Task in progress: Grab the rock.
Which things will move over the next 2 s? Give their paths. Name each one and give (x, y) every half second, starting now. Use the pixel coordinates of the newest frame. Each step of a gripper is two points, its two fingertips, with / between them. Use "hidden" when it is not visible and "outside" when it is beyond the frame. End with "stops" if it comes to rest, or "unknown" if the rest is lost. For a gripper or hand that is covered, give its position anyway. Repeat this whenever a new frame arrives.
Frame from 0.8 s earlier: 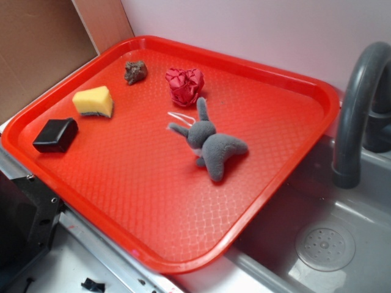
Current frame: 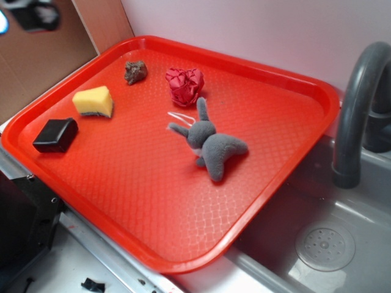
robot's right gripper: (17, 37)/(59, 36) (82, 51)/(125, 36) (113, 67)/(152, 56) (122, 79)/(159, 70) (130, 82)/(161, 75)

